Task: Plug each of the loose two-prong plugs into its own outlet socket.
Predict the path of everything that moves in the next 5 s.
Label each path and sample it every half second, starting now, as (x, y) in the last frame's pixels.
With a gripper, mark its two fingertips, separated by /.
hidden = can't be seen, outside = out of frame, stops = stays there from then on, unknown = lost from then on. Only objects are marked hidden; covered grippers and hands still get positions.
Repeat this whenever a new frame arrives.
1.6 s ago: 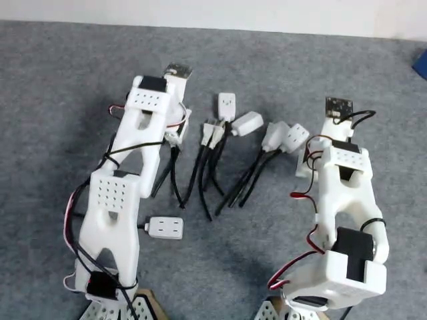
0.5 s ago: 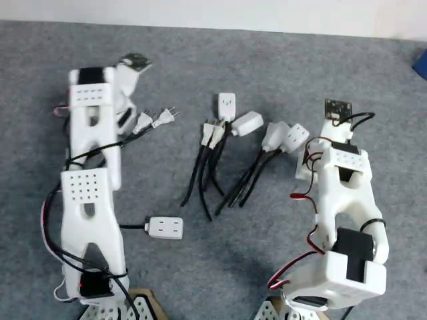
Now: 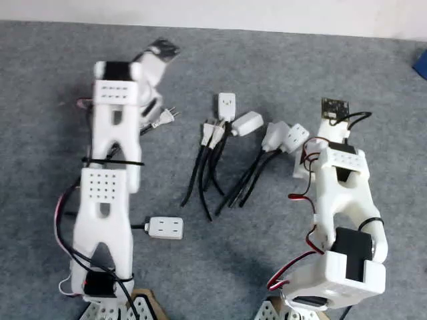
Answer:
white two-prong plug with black cord: (118, 147) (119, 145) (120, 145) hidden hidden hidden hidden hidden (238, 226) stops
white two-prong plug with black cord: (133, 136) (133, 135) (132, 134) (131, 131) (140, 140) (154, 155) stops
left gripper: (133, 123)/(143, 131) (135, 124)/(143, 130) (133, 123)/(139, 127) (123, 117)/(129, 122) (139, 117)/(145, 122) (197, 150)/(203, 155) (247, 193)/(251, 200) (262, 187)/(271, 198) (218, 153)/(234, 166) (141, 138)/(160, 146) (126, 148)/(151, 157)
right gripper: (322, 171)/(310, 169) (322, 171)/(310, 169) (322, 171)/(310, 169) (322, 171)/(310, 169) (327, 171)/(315, 169) (353, 185)/(339, 179) (375, 208)/(356, 197) (365, 214)/(343, 202) (340, 207)/(313, 197) (302, 195)/(270, 187) (281, 207)/(255, 201)

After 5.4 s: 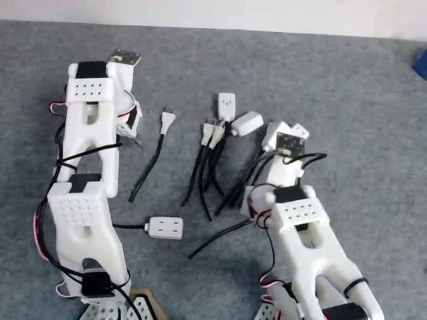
white two-prong plug with black cord: (238, 226) (238, 226) (248, 224) (260, 221) (272, 219) hidden (226, 227) (225, 246) (215, 252) hidden hidden
left gripper: (117, 140)/(142, 148) (117, 141)/(142, 149) (118, 142)/(143, 150) (119, 143)/(145, 151) (121, 145)/(147, 153) (81, 118)/(121, 114) (83, 147)/(134, 142) (123, 173)/(172, 178) (124, 175)/(172, 180) (125, 177)/(175, 177) (127, 177)/(178, 181)
right gripper: (271, 213)/(252, 207) (268, 215)/(258, 207) (271, 204)/(263, 199) (275, 191)/(267, 188) (280, 177)/(271, 178) (217, 167)/(210, 172) (210, 176)/(202, 182) (204, 198)/(196, 204) (190, 206)/(183, 213) (194, 187)/(187, 195) (195, 185)/(188, 193)

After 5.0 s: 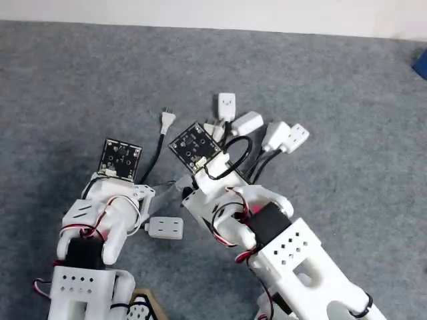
left gripper: (127, 177)/(178, 181) (115, 175)/(164, 178) (81, 177)/(131, 165) (63, 187)/(106, 170) (44, 197)/(81, 176) (44, 197)/(85, 177) (44, 197)/(85, 177) (45, 197)/(86, 178) (59, 193)/(103, 181) (92, 198)/(123, 198) (127, 206)/(142, 219)
right gripper: (195, 185)/(188, 193) (199, 197)/(191, 205) (193, 202)/(187, 210) (181, 207)/(178, 216) (170, 212)/(168, 222) (169, 219)/(167, 228) (168, 219)/(166, 229) (171, 219)/(170, 237) (165, 166)/(154, 187) (202, 170)/(185, 185) (250, 190)/(229, 198)

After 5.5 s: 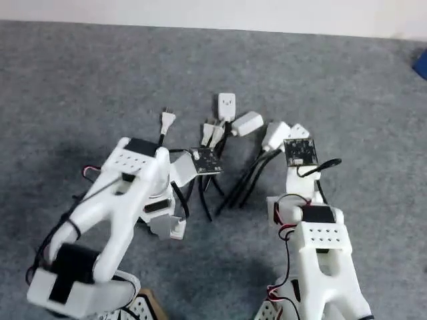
white two-prong plug with black cord: (198, 163) (196, 156) (193, 148) (187, 139) (177, 132) stops
white outlet socket with black cord: (139, 221) (136, 213) (133, 205) (118, 191) (51, 164) (7, 158) hidden hidden hidden hidden (5, 155)
left gripper: (163, 215)/(162, 239) (159, 203)/(160, 226) (154, 191)/(157, 212) (137, 172)/(142, 192) (59, 145)/(65, 166) (1, 147)/(7, 167) outside outside outside outside outside

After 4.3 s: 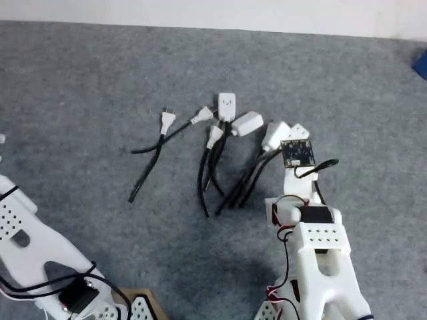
white two-prong plug with black cord: hidden hidden hidden (91, 164) (91, 164) (91, 164) (91, 164) (91, 164) (103, 168) (139, 195) (147, 202)
left gripper: outside outside (13, 163)/(25, 179) (69, 189)/(88, 214) (50, 198)/(77, 213) (38, 195)/(66, 203) (15, 191)/(45, 187) (12, 178)/(41, 178) (47, 175)/(74, 180) (117, 201)/(130, 224) (173, 215)/(170, 244)
right gripper: (297, 211)/(272, 211) (295, 212)/(270, 212) (291, 213)/(266, 215) (287, 213)/(263, 216) (254, 213)/(234, 222) (198, 208)/(184, 224) (164, 196)/(153, 213) (209, 200)/(196, 215) (250, 221)/(238, 232) (258, 228)/(246, 238) (259, 229)/(247, 239)

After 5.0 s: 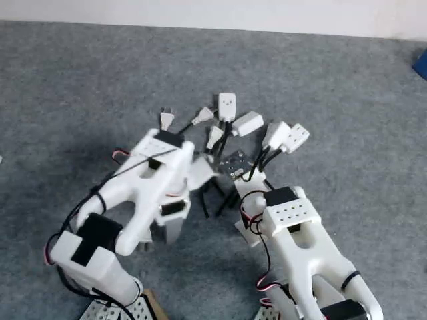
white two-prong plug with black cord: (147, 202) (147, 202) (147, 202) (147, 202) (147, 202) (151, 203) (165, 205) (187, 216) stops
white outlet socket with black cord: hidden hidden hidden hidden (19, 156) (71, 167) (116, 210) (142, 222) (111, 222) (123, 227) (122, 226)
left gripper: (173, 215)/(170, 244) (17, 160)/(33, 180) outside (0, 157)/(8, 175) (18, 153)/(21, 171) (84, 164)/(86, 184) (137, 204)/(139, 225) (166, 222)/(163, 243) (130, 212)/(131, 236) (143, 219)/(140, 242) (143, 217)/(141, 240)
right gripper: (259, 229)/(247, 239) (260, 230)/(248, 240) (260, 232)/(248, 242) (260, 232)/(248, 242) (260, 232)/(248, 242) (260, 232)/(248, 242) (260, 232)/(248, 242) (259, 232)/(247, 242) (258, 231)/(246, 241) (256, 229)/(243, 240) (253, 225)/(239, 237)

